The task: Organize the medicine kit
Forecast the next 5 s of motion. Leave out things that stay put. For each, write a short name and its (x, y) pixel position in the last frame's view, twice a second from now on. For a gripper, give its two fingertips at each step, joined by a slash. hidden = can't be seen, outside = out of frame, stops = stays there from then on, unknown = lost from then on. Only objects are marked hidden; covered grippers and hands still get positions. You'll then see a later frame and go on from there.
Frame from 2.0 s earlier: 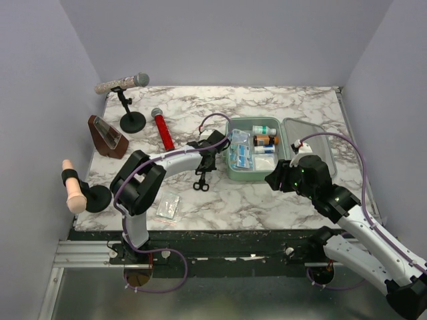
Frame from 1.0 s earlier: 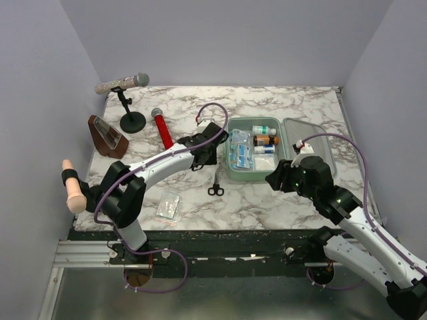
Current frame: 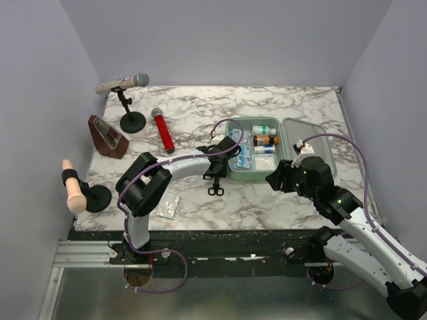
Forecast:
black-handled scissors: (216, 184) (213, 184) (210, 184) (212, 175) (221, 155) (244, 147) (249, 152) (252, 155) stops
robot's left gripper: (212, 173)/(220, 174) (215, 173)/(216, 173) (213, 174)/(213, 174) (212, 169)/(212, 169) (220, 142)/(220, 142) (246, 132)/(246, 132) (252, 140)/(252, 140) (246, 141)/(257, 140) (203, 141)/(223, 139) (160, 189)/(180, 182) (162, 205)/(179, 198)

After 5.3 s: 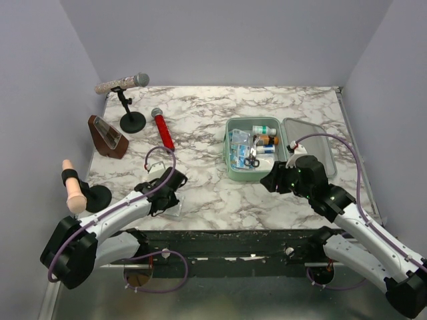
black-handled scissors: (253, 154) (253, 154) hidden hidden hidden hidden hidden (238, 163) (228, 169) (220, 173) (220, 173)
small clear plastic bag: (172, 205) (171, 200) (177, 197) hidden hidden hidden (184, 167) (183, 167) (179, 165) (175, 163) (184, 160)
mint green medicine case: (280, 149) (280, 149) (280, 149) (280, 149) (280, 149) (280, 149) (279, 149) (270, 154) (256, 163) (250, 167) (250, 167)
robot's left gripper: (169, 202)/(173, 201) (175, 191)/(175, 191) (175, 180)/(181, 178) (176, 197)/(193, 195) (181, 198)/(190, 198) (185, 196)/(185, 196) (189, 175)/(189, 175) (187, 172)/(187, 172) (183, 173)/(183, 173) (177, 172)/(177, 172) (188, 167)/(188, 167)
robot's right gripper: (261, 180)/(271, 179) (261, 173)/(272, 173) (245, 162)/(257, 161) (241, 161)/(254, 160) (244, 162)/(256, 161) (245, 161)/(257, 160) (233, 160)/(246, 158) (224, 168)/(235, 165) (199, 179)/(209, 174) (198, 177)/(211, 171) (261, 157)/(277, 160)

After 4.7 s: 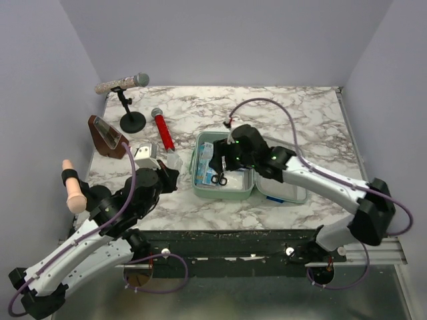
black-handled scissors: (220, 173) (220, 173) (220, 173) (220, 173) (220, 173) (222, 172) (225, 170) (229, 169) stops
small clear plastic bag: (174, 162) (191, 158) (200, 158) (205, 158) (211, 159) (211, 159) (210, 159) (209, 160) (214, 155) (229, 136) (245, 117)
mint green medicine case: (250, 167) (250, 167) (250, 167) (250, 167) (250, 167) (251, 162) (256, 151) (252, 143) (247, 142) (245, 142) (243, 143)
robot's left gripper: (179, 171)/(179, 171) (195, 166)/(195, 166) (211, 166)/(211, 166) (214, 172)/(214, 172) (217, 173)/(217, 173) (216, 173)/(216, 173) (215, 173)/(215, 173) (214, 173)/(214, 173) (213, 173)/(213, 173) (224, 154)/(224, 154) (247, 122)/(247, 122)
robot's right gripper: (210, 164)/(225, 159) (279, 164)/(294, 171) (283, 172)/(296, 184) (276, 188)/(286, 201) (278, 191)/(286, 205) (283, 176)/(293, 190) (287, 153)/(298, 161) (281, 137)/(293, 142) (280, 118)/(291, 121) (276, 117)/(282, 118) (275, 120)/(282, 122)

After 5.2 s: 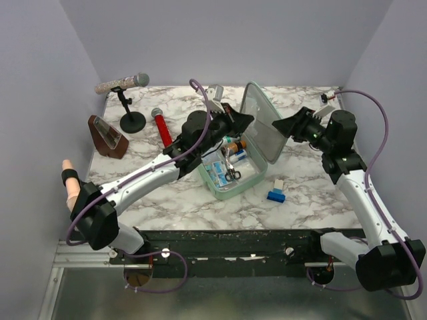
mint green medicine case: (242, 143) (242, 144) (241, 144) (241, 144) (241, 144) (239, 145) (234, 151) (229, 161) stops
robot's left gripper: (253, 116)/(253, 116) (256, 100)/(256, 100) (257, 106)/(257, 106) (256, 115)/(258, 114) (242, 107)/(253, 105) (210, 130)/(224, 126) (205, 133)/(218, 129) (171, 151)/(185, 143) (181, 151)/(195, 144) (184, 169)/(196, 162) (198, 168)/(210, 162)
robot's right gripper: (274, 123)/(281, 124) (272, 124)/(279, 126) (271, 124)/(278, 126) (270, 124)/(278, 127) (269, 124)/(278, 127) (262, 131)/(272, 131) (253, 137)/(264, 136) (247, 149)/(258, 145) (255, 170)/(270, 172) (254, 152)/(270, 157) (246, 164)/(259, 166)

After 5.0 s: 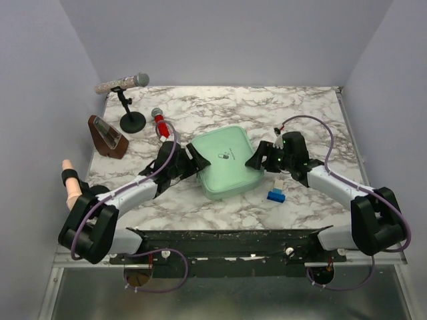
mint green medicine case: (228, 161) (230, 158) (233, 155) (234, 154) (230, 154) (221, 156) stops
robot's left gripper: (198, 168)/(210, 162) (208, 138)/(220, 135) (192, 123)/(208, 118) (202, 169)/(218, 166) (199, 168)/(216, 163) (188, 156)/(203, 148) (189, 144)/(206, 138) (202, 147)/(219, 143) (208, 156)/(225, 152) stops
robot's right gripper: (246, 164)/(259, 166) (234, 181)/(246, 181) (248, 166)/(266, 168) (262, 120)/(281, 127) (250, 137)/(267, 141) (234, 162)/(251, 162) (239, 169)/(258, 168) (241, 180)/(261, 177) (239, 176)/(260, 173) (254, 177)/(274, 174) (240, 183)/(258, 177)

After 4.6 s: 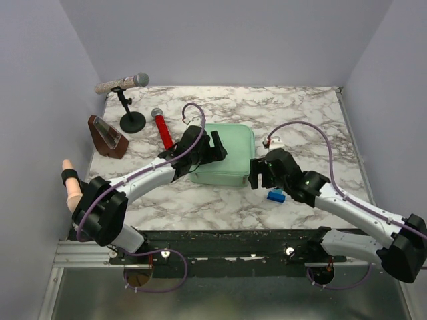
mint green medicine case: (222, 155) (222, 155) (222, 155) (222, 154) (222, 154) (220, 155) (218, 155) (216, 156) (215, 157) (231, 156) (238, 155)
robot's left gripper: (208, 155)/(225, 152) (208, 156)/(225, 153) (207, 156)/(224, 153) (207, 156)/(224, 154) (201, 158)/(219, 155) (198, 157)/(215, 154) (195, 158)/(212, 154) (187, 176)/(204, 169) (184, 186)/(202, 177) (187, 171)/(202, 164) (196, 160)/(213, 151)
robot's right gripper: (250, 178)/(268, 173) (239, 180)/(258, 174) (250, 174)/(268, 170) (248, 177)/(264, 171) (241, 183)/(252, 177) (247, 179)/(252, 176) (248, 178)/(250, 177) (234, 187)/(235, 187) (226, 191)/(227, 191) (234, 193)/(235, 193) (234, 193)/(236, 193)

